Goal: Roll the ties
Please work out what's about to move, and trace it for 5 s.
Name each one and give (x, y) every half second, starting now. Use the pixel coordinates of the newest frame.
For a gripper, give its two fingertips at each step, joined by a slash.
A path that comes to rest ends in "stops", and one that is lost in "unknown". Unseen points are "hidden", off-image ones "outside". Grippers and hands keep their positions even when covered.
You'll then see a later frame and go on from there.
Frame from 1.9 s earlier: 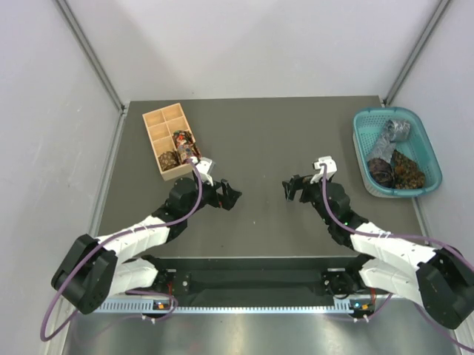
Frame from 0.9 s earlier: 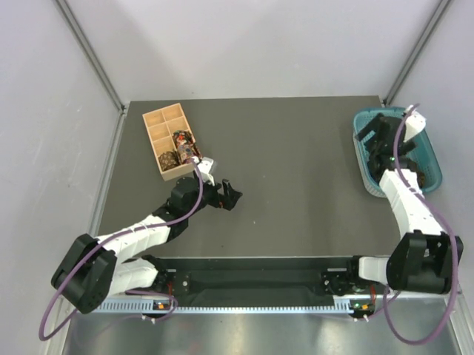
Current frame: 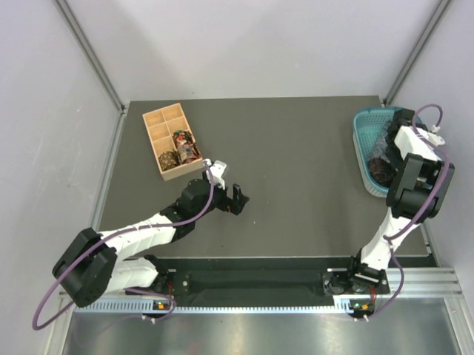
dark maroon paisley tie: (381, 172) (383, 172) (357, 161) (335, 157) (339, 167) (335, 166) (333, 165) (307, 155) (282, 144) (281, 146) (286, 154)
brown and gold patterned tie: hidden hidden (347, 104) (345, 103) (396, 164) hidden (393, 166) stops
robot's left gripper: (229, 188)/(249, 197) (229, 187)/(249, 197) (228, 186)/(249, 196) (224, 182)/(246, 192) (224, 182)/(246, 191) (225, 182)/(246, 192) (225, 183)/(246, 192) (225, 183)/(246, 192) (217, 181)/(240, 189) (194, 176)/(219, 179) (216, 181)/(239, 186)
robot's right gripper: (394, 163)/(407, 182) (405, 180)/(405, 181) (373, 108)/(374, 108) (329, 70)/(330, 70) (416, 81)/(439, 104) (354, 134)/(379, 151) (329, 176)/(347, 196) (349, 170)/(351, 173) (284, 133)/(285, 133) (290, 110)/(291, 110) (289, 126)/(289, 126)

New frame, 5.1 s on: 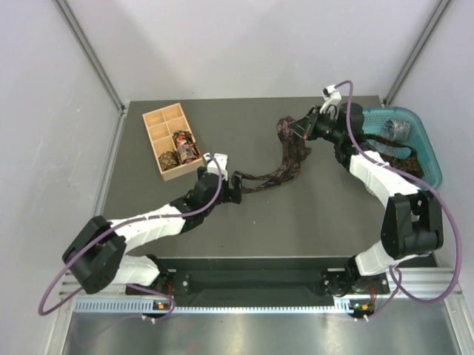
dark maroon paisley tie: (287, 155) (289, 156) (275, 174) (253, 187) (243, 191) (244, 192) (249, 192) (256, 191) (272, 176) stops
robot's left gripper: (218, 181)/(241, 186) (227, 179)/(241, 181) (213, 183)/(213, 183) (171, 166)/(171, 166) (161, 173)/(161, 173) (159, 177)/(159, 177) (139, 190)/(154, 177) (141, 190)/(157, 178) (157, 189)/(174, 179) (173, 186)/(189, 181) (191, 192)/(208, 189)
robot's right gripper: (288, 125)/(289, 125) (292, 124)/(293, 124) (300, 140)/(301, 140) (281, 176)/(284, 177) (265, 195)/(281, 200) (281, 179)/(295, 187) (295, 180)/(307, 185) (313, 163)/(314, 164) (311, 123)/(324, 130) (307, 118)/(321, 123) (295, 131)/(309, 135)

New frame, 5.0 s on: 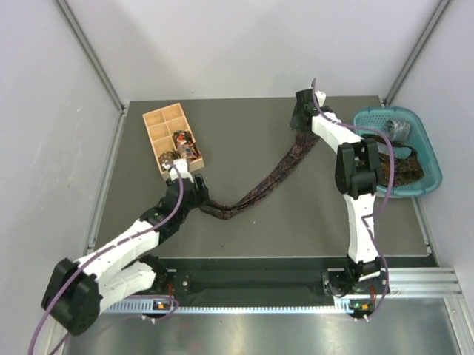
dark maroon paisley tie: (274, 175) (274, 175) (274, 175) (274, 175) (274, 175) (275, 174) (285, 170) stops
robot's left gripper: (190, 191)/(207, 188) (196, 193)/(212, 192) (197, 194)/(213, 192) (202, 194)/(218, 193) (208, 206)/(213, 206) (220, 216)/(220, 216) (218, 234)/(221, 235) (217, 222)/(235, 224) (234, 225)/(243, 226) (238, 233)/(238, 233) (237, 233)/(237, 233)
robot's right gripper: (294, 130)/(309, 134) (301, 138)/(304, 139) (304, 141)/(317, 145) (289, 153)/(308, 158) (289, 155)/(303, 159) (293, 151)/(298, 152) (305, 141)/(310, 143) (305, 140)/(312, 142) (305, 140)/(312, 142) (305, 139)/(312, 142) (303, 133)/(317, 138)

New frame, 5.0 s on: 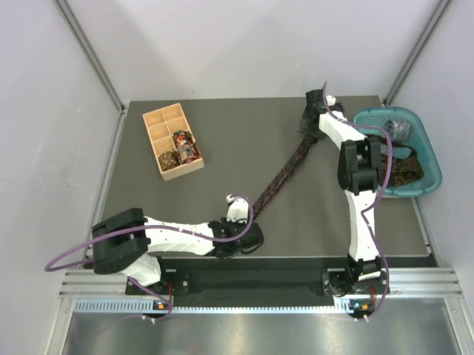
robot's left gripper: (237, 233)/(237, 233) (235, 234)/(235, 234) (234, 236)/(234, 236) (235, 238)/(235, 238) (235, 239)/(235, 239) (236, 240)/(236, 240) (235, 240)/(235, 240) (235, 240)/(235, 240) (222, 234)/(233, 236) (214, 223)/(225, 224) (217, 225)/(228, 226)
robot's right gripper: (303, 133)/(317, 138) (308, 139)/(327, 146) (311, 131)/(331, 139) (314, 120)/(328, 125) (320, 131)/(325, 133) (323, 131)/(329, 133) (327, 130)/(334, 134) (330, 132)/(335, 134) (328, 128)/(344, 136) (285, 179)/(296, 178) (291, 172)/(306, 174)

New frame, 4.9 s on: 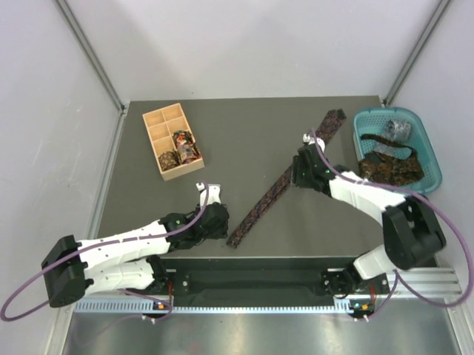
dark maroon paisley tie: (294, 171) (294, 171) (298, 160) (301, 153) stops
robot's left gripper: (216, 226)/(227, 226) (217, 223)/(228, 224) (217, 225)/(227, 226) (216, 225)/(226, 226) (213, 218)/(224, 219) (213, 207)/(224, 208) (210, 206)/(221, 207) (213, 207)/(223, 208) (213, 207)/(223, 208) (210, 206)/(221, 207) (217, 209)/(230, 211)
robot's right gripper: (293, 180)/(306, 181) (288, 165)/(302, 168) (291, 165)/(299, 167) (293, 151)/(305, 155) (290, 158)/(308, 160) (256, 218)/(264, 211) (245, 231)/(250, 223) (244, 226)/(249, 217) (244, 225)/(247, 220) (242, 227)/(243, 227) (238, 217)/(238, 216)

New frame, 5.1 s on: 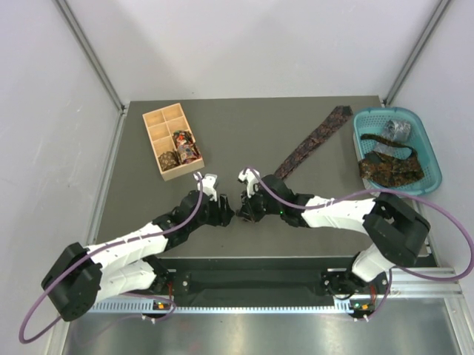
robot's left gripper: (220, 209)/(234, 212) (217, 208)/(231, 212) (218, 214)/(231, 219) (227, 212)/(237, 214) (238, 215)/(246, 216) (246, 214)/(249, 215) (250, 216)/(253, 216) (246, 212)/(249, 213) (250, 213)/(252, 214) (255, 215)/(257, 216) (251, 214)/(253, 215)
robot's right gripper: (238, 213)/(239, 213) (242, 214)/(243, 214) (239, 221)/(239, 220) (241, 228)/(241, 227) (241, 229)/(241, 229) (240, 229)/(240, 229) (241, 229)/(241, 228) (246, 223)/(246, 223) (250, 219)/(250, 219) (255, 216)/(255, 216) (259, 215)/(259, 215)

